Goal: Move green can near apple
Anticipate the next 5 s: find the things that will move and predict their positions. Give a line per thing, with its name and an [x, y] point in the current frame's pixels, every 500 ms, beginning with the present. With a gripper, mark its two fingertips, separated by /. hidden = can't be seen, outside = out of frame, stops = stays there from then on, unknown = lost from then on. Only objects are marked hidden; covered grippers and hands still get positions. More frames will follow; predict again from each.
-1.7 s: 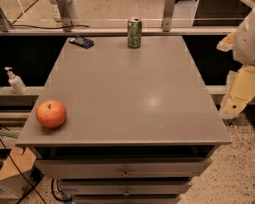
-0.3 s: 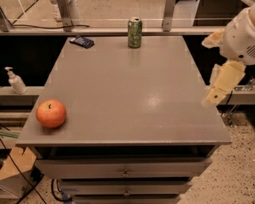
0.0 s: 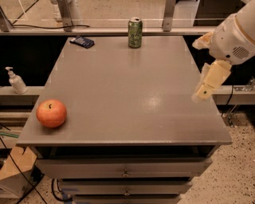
robot gripper: [195, 98]/[194, 45] [187, 92]/[187, 45] [184, 91]/[186, 46] [169, 84]/[179, 40] [158, 76]/[171, 35] [149, 67]/[164, 31] [143, 63]/[160, 28] [139, 59]/[158, 27] [133, 53]/[156, 25] [127, 49]/[152, 23] [124, 47]/[148, 24]

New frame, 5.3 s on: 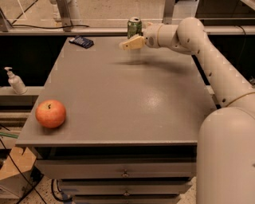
green soda can: [135, 33] [135, 33] [135, 33] [131, 34] [129, 35] [128, 31] [124, 28] [122, 29] [115, 32] [105, 44] [102, 55]
robot gripper: [122, 46]/[146, 25] [120, 43]/[144, 24] [120, 41]/[142, 22] [120, 38]/[135, 24] [122, 35]/[131, 27] [121, 33]/[130, 23] [118, 32]/[126, 19] [116, 33]/[124, 20] [109, 38]/[116, 21] [99, 51]/[106, 30] [95, 62]/[103, 41]

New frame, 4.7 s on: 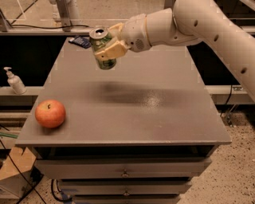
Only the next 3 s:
green soda can: [103, 48] [101, 59] [96, 65] [91, 69] [87, 78] [86, 86] [86, 92]
robot gripper: [96, 55]/[104, 34] [95, 66]/[102, 45] [90, 71]/[97, 50] [84, 76]/[93, 55] [79, 84]/[90, 63] [77, 91]/[88, 69] [77, 96]/[87, 72]

